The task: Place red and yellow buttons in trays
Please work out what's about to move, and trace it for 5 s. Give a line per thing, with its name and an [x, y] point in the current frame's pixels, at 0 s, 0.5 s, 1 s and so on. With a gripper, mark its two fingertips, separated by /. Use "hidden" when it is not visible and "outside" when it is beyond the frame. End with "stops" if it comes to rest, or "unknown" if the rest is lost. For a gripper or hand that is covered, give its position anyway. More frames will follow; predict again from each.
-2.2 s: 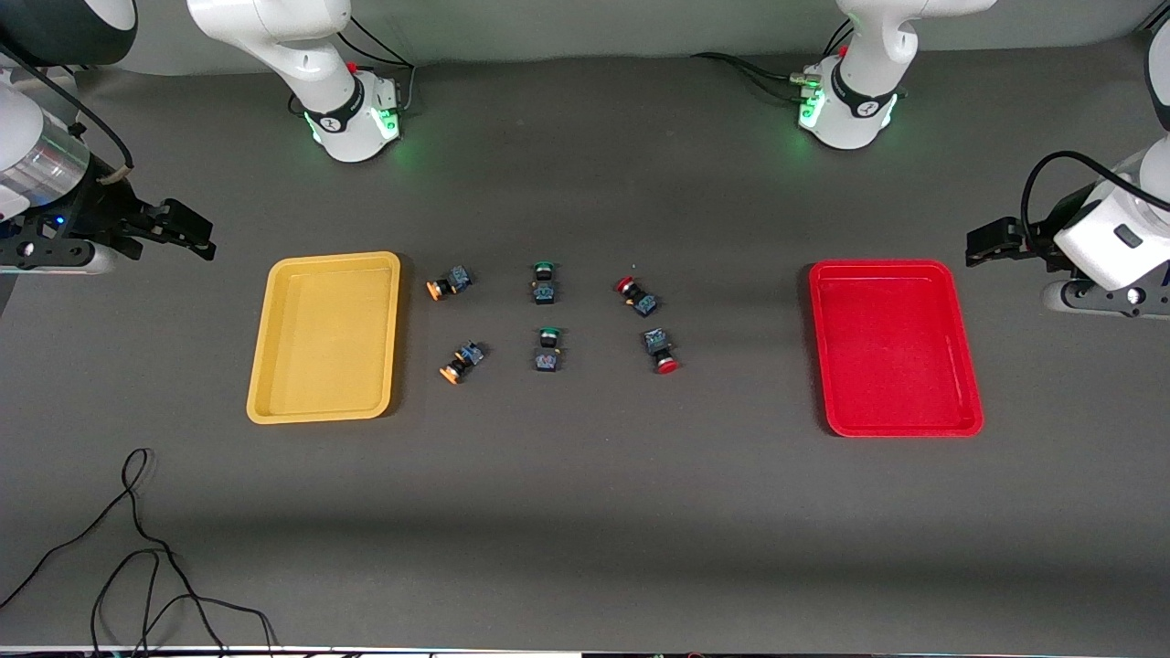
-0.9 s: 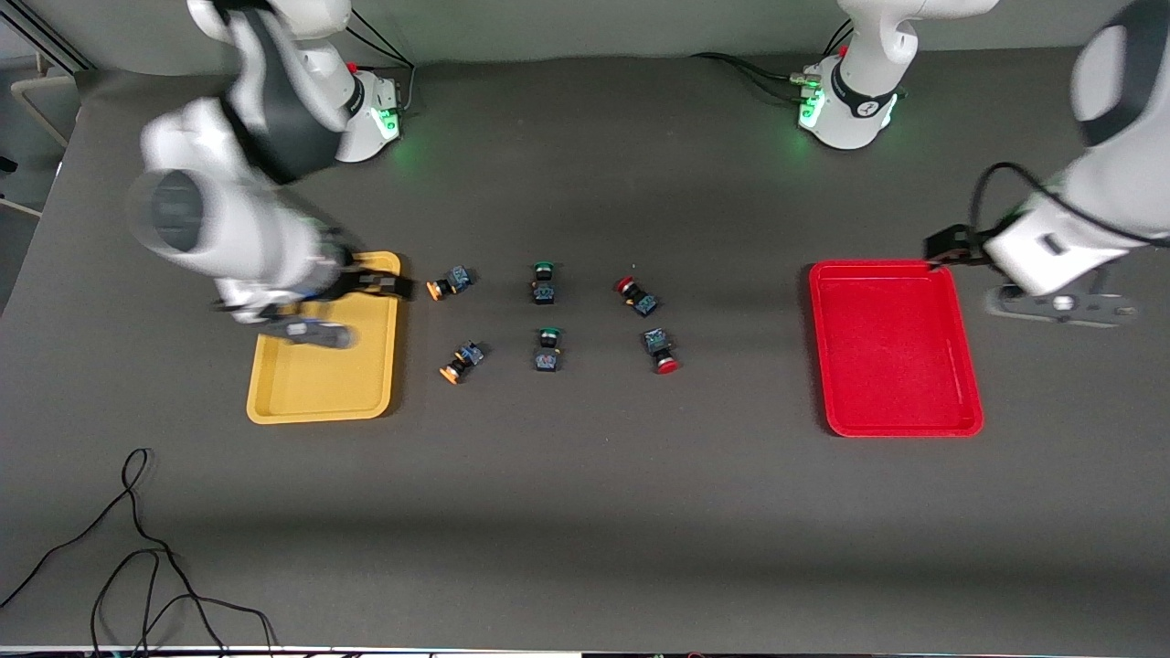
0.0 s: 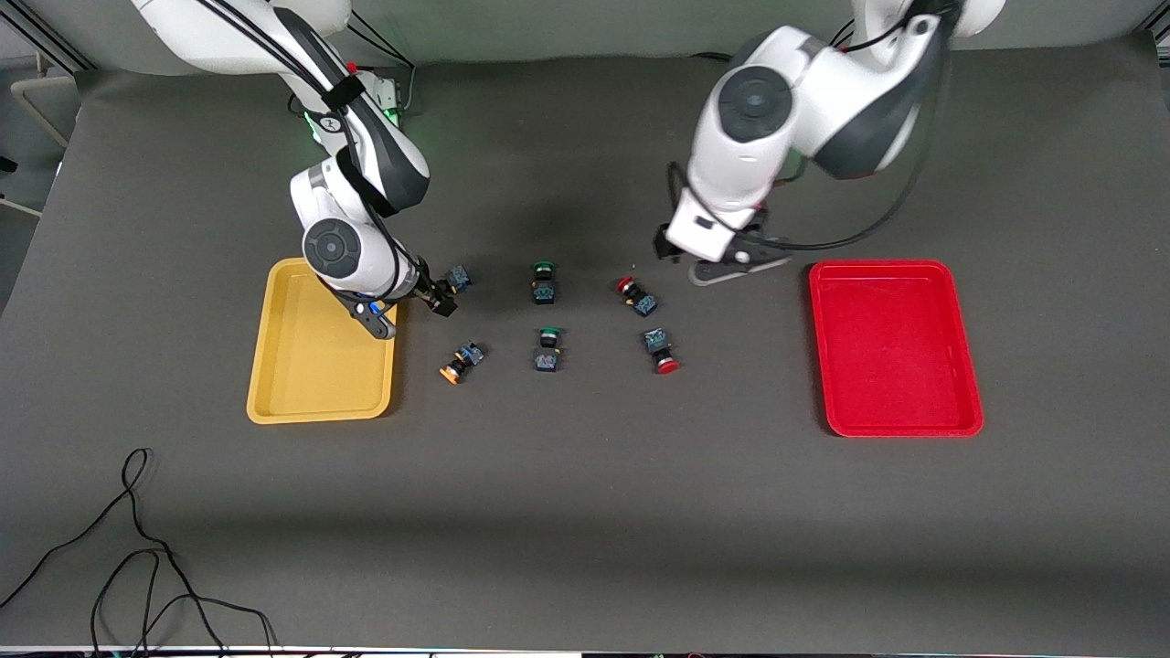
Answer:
yellow push button: [448, 283] [448, 283] [448, 283] [448, 283] [443, 283] [428, 281] [402, 284] [367, 290] [332, 297] stops
red push button: [636, 296] hidden hidden hidden hidden [737, 281] [763, 295] [809, 318] [856, 342] [864, 347] hidden
robot's left gripper: [675, 258]/[730, 242] [632, 287]/[679, 266] [623, 319]/[663, 298] [623, 317]/[658, 297] [635, 316]/[652, 306] [668, 306]/[691, 299] [849, 305]/[875, 304] [885, 341]/[909, 342] [853, 356]/[878, 357] [877, 348]/[933, 351] [852, 351]/[913, 347]
robot's right gripper: [414, 269]/[447, 302] [427, 269]/[455, 303] [429, 269]/[456, 300] [437, 274]/[459, 301] [447, 282]/[458, 295] [438, 279]/[450, 293] [355, 276]/[370, 289] [302, 286]/[316, 297] [324, 295]/[338, 305] [312, 292]/[343, 314] [289, 307]/[325, 330]

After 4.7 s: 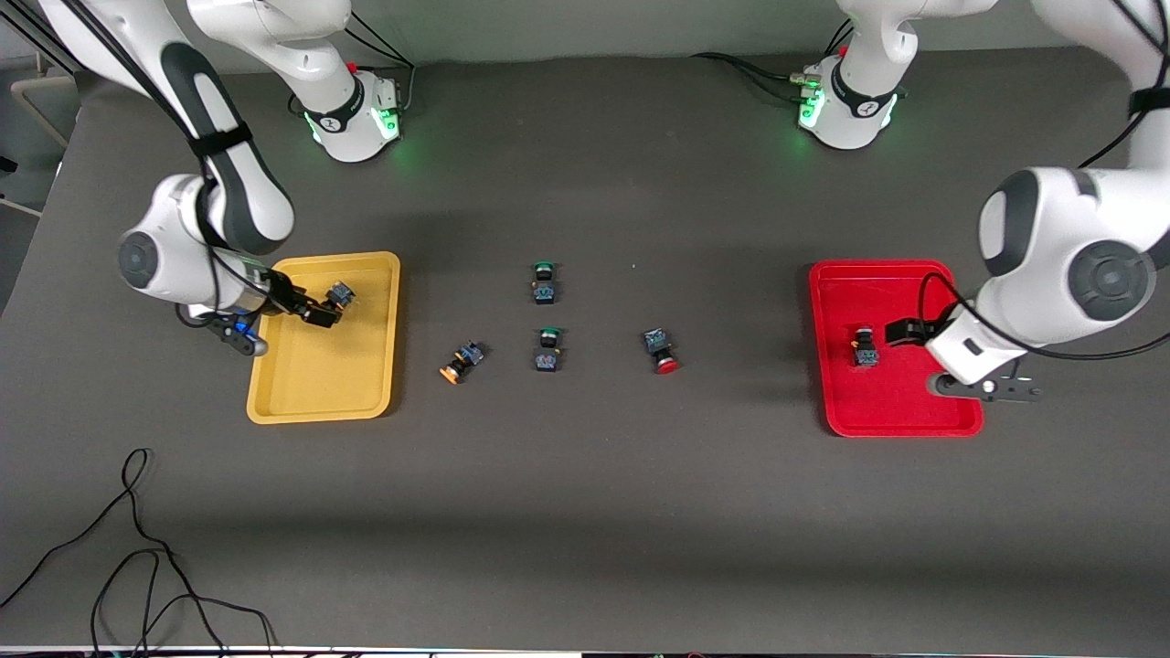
yellow push button: [463, 362] [463, 362] [463, 362] [463, 362] [463, 362] [443, 361] [396, 360] [349, 359] [337, 361] stops
red push button: [660, 351] [660, 351] hidden hidden hidden hidden hidden [956, 338] [937, 348] [924, 356] [923, 360]
robot's left gripper: [895, 342]/[956, 346] [789, 353]/[848, 345] [652, 359]/[703, 346] [638, 368]/[681, 353] [653, 365]/[671, 359] [662, 355]/[678, 349] [744, 344]/[764, 341] [918, 348]/[939, 348] [929, 363]/[948, 364] [917, 366]/[936, 368] [955, 353]/[1014, 356]
robot's right gripper: [304, 295]/[337, 317] [309, 313]/[346, 339] [401, 340]/[439, 366] [432, 348]/[467, 374] [452, 339]/[488, 363] [460, 352]/[472, 361] [398, 346]/[412, 356] [334, 347]/[347, 355] [337, 352]/[350, 359] [340, 355]/[353, 362] [317, 352]/[348, 371]

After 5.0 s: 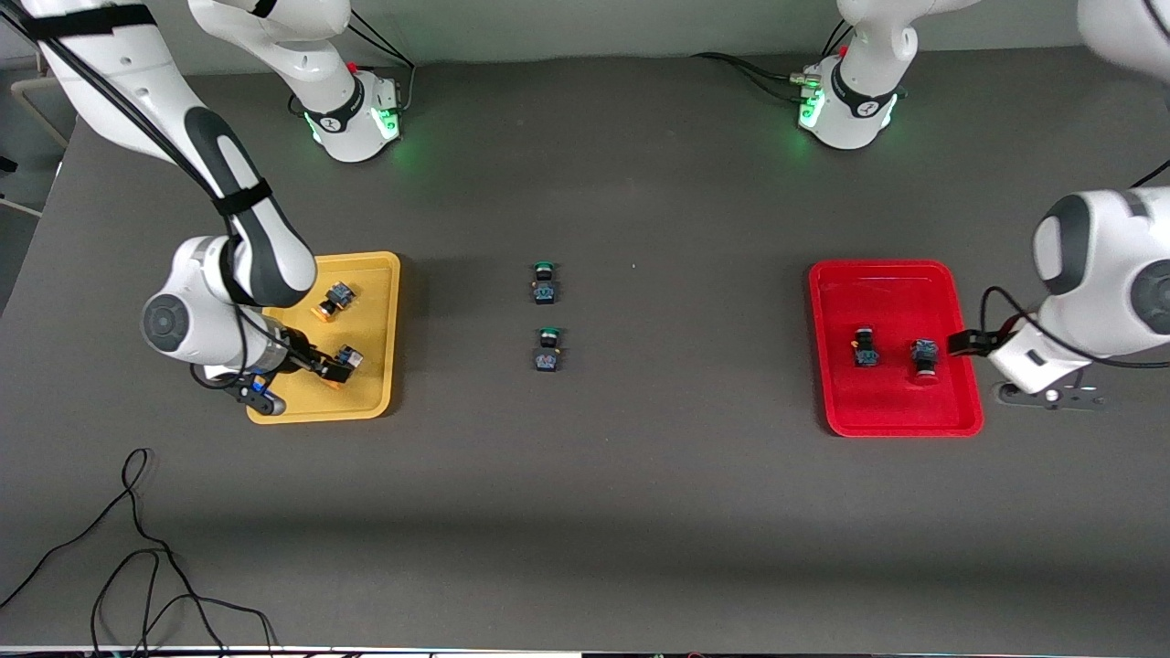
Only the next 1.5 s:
robot's left gripper: [957, 353]/[1016, 356] [987, 313]/[1056, 316] [976, 264]/[1050, 271] [953, 276]/[1029, 283]
robot's right gripper: [316, 352]/[348, 371] [240, 336]/[282, 358] [153, 276]/[209, 284] [148, 256]/[209, 257]

